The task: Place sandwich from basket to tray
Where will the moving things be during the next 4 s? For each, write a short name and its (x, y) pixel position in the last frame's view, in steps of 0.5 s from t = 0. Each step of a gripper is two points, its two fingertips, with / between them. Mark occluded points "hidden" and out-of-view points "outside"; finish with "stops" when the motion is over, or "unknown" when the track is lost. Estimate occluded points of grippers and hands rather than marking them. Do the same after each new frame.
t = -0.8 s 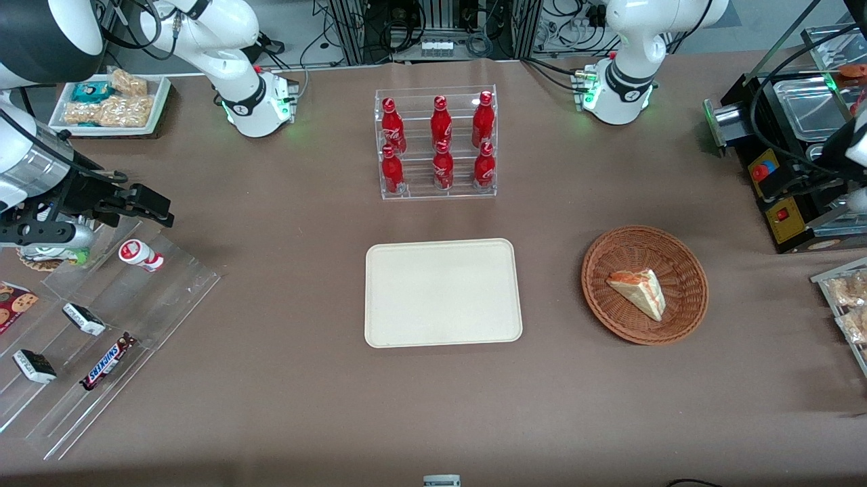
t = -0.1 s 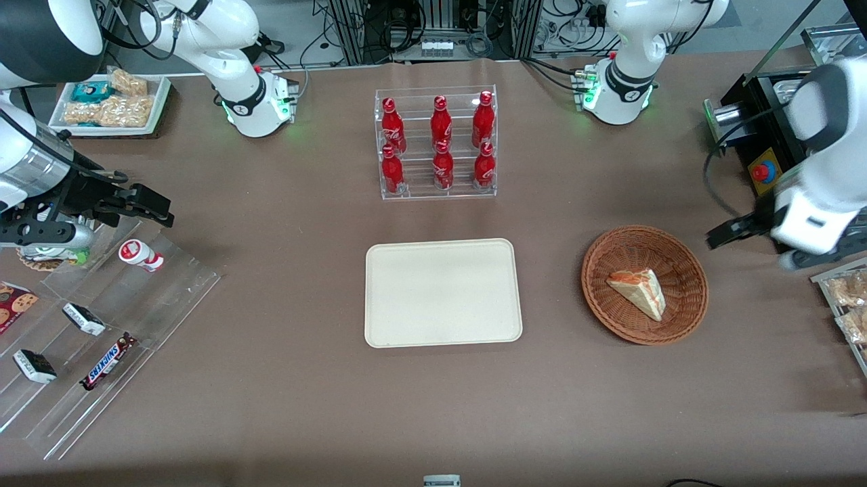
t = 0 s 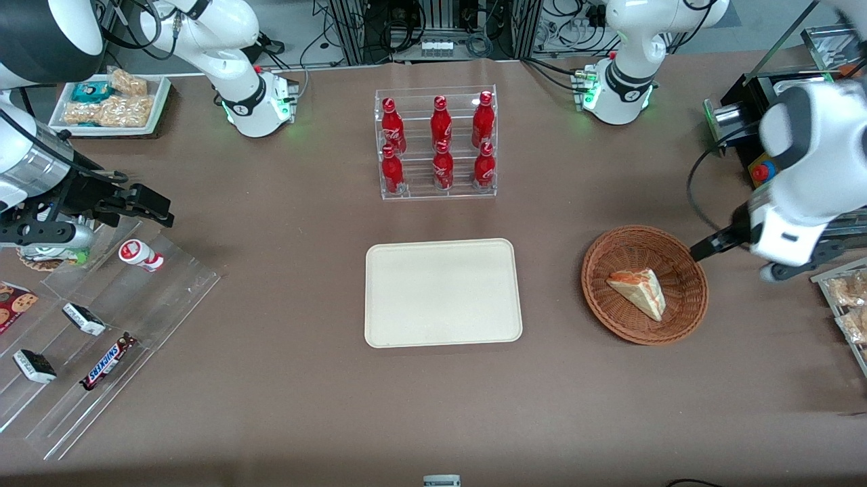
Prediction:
triangular sandwich: (641, 291) (641, 291) (641, 293) (617, 293) (539, 296) (470, 306) (460, 310) stops
gripper: (696, 256)/(735, 239) (647, 293)/(669, 264) (633, 298)/(652, 273) (649, 287)/(659, 278) (511, 275)/(517, 273) (469, 290)/(475, 290) (451, 295)/(469, 295) (488, 323)/(530, 312) (658, 273)/(701, 249)

